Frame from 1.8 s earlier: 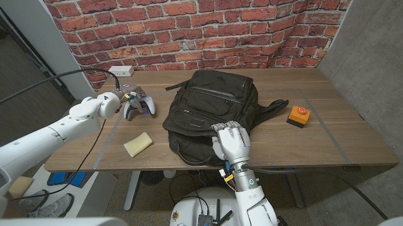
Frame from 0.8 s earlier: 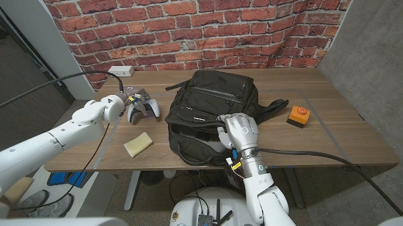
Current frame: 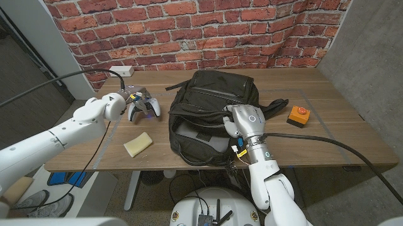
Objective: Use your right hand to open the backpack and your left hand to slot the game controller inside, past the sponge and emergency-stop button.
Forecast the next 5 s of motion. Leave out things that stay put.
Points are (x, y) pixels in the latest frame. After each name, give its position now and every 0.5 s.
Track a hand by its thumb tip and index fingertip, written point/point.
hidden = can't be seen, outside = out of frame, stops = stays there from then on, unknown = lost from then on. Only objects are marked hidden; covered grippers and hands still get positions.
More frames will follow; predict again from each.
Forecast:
white game controller: (144, 107) (145, 107) (147, 107) (147, 106) (147, 106) (148, 105) (151, 105) (154, 105) (158, 106) (159, 105) (161, 104)
left robot hand: (147, 113)/(150, 102) (148, 113)/(152, 102) (149, 112)/(154, 101) (149, 112)/(154, 100) (150, 111)/(155, 100) (151, 110)/(156, 99) (154, 110)/(159, 99) (157, 110)/(162, 99) (161, 112)/(167, 100) (162, 111)/(168, 99) (164, 110)/(170, 98)
right robot hand: (225, 117)/(224, 109) (227, 111)/(226, 103) (229, 106)/(228, 98) (230, 100)/(230, 92) (232, 95)/(232, 87) (231, 93)/(231, 85) (232, 89)/(232, 81) (233, 85)/(234, 78) (235, 83)/(236, 75) stops

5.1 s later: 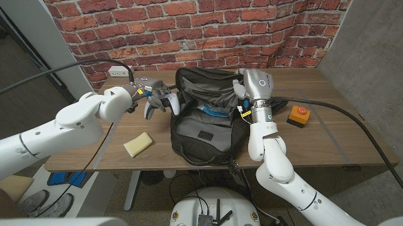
white game controller: (162, 104) (166, 106) (171, 108) (177, 111) (180, 114) (180, 115) (180, 115) (183, 116) (188, 118) (191, 119) (195, 120)
left robot hand: (164, 110)/(171, 97) (168, 113)/(174, 99) (173, 115)/(180, 101) (179, 118)/(186, 104) (183, 121)/(190, 106) (182, 122)/(190, 107) (182, 122)/(190, 107) (186, 123)/(193, 107) (190, 125)/(198, 109) (193, 127)/(202, 110) (197, 126)/(206, 109)
right robot hand: (235, 80)/(236, 72) (235, 78)/(237, 70) (236, 77)/(237, 69) (236, 76)/(237, 67) (235, 73)/(236, 65) stops

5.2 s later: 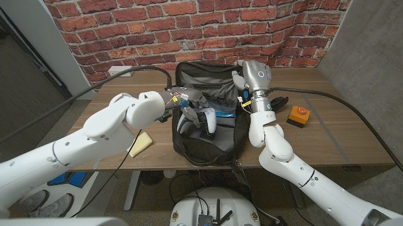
white game controller: (196, 119) (201, 118) (207, 117) (210, 119) (211, 121) (211, 122) (212, 122) stops
left robot hand: (198, 126)/(208, 109) (203, 125)/(213, 108) (209, 124)/(217, 108) (212, 126)/(221, 110) (213, 127)/(222, 111) (213, 127)/(222, 112) (215, 128)/(223, 112) (215, 126)/(223, 112) (212, 126)/(221, 111) (210, 128)/(219, 112) (205, 127)/(214, 111)

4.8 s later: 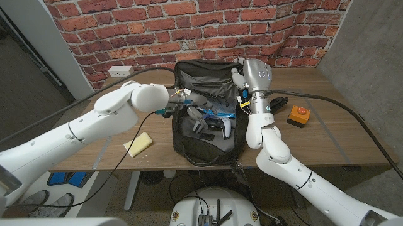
left robot hand: (207, 128)/(216, 112) (203, 125)/(211, 109) (198, 123)/(206, 106) (192, 118)/(200, 105) (186, 113)/(194, 104) (179, 110)/(188, 102) (175, 107)/(182, 99) (171, 105)/(177, 97) (168, 104)/(172, 96) (165, 101)/(169, 94) (162, 99)/(165, 92)
right robot hand: (234, 69)/(235, 61) (232, 70)/(234, 62) (231, 70)/(232, 62) (229, 71)/(230, 63) (227, 71)/(228, 63) (225, 73)/(227, 64) (226, 75)/(227, 66) (228, 78)/(229, 70) (230, 83)/(230, 74) (229, 87)/(229, 79) (229, 92)/(228, 84)

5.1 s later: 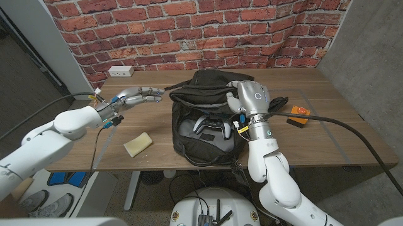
left robot hand: (161, 99)/(164, 92) (160, 95)/(162, 89) (160, 94)/(162, 87) (159, 91)/(160, 85) (156, 90)/(155, 83) (154, 89)/(153, 83) (154, 88)/(152, 82) stops
right robot hand: (229, 93)/(228, 85) (228, 99)/(227, 90) (229, 104)/(228, 97) (231, 110)/(230, 102) (232, 116)/(231, 108) (231, 121)/(230, 113) (230, 127)/(229, 118) (229, 132)/(228, 122) (227, 137)/(226, 123) (226, 142)/(226, 123) (227, 146)/(226, 122)

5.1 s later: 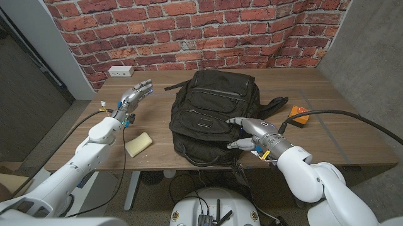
left robot hand: (152, 85)/(150, 80) (152, 86)/(150, 81) (152, 86)/(150, 81) (153, 87)/(152, 82) (155, 86)/(154, 82) (157, 86)/(155, 82) (159, 85)/(156, 82) (161, 84)/(158, 82) stops
right robot hand: (227, 146)/(227, 122) (230, 149)/(229, 122) (234, 148)/(232, 120) (235, 141)/(237, 115) (241, 131)/(244, 108) (247, 120)/(251, 100) (254, 110)/(259, 94) (260, 102)/(265, 88) (266, 92)/(270, 82) (270, 83)/(274, 78) (272, 78)/(275, 77)

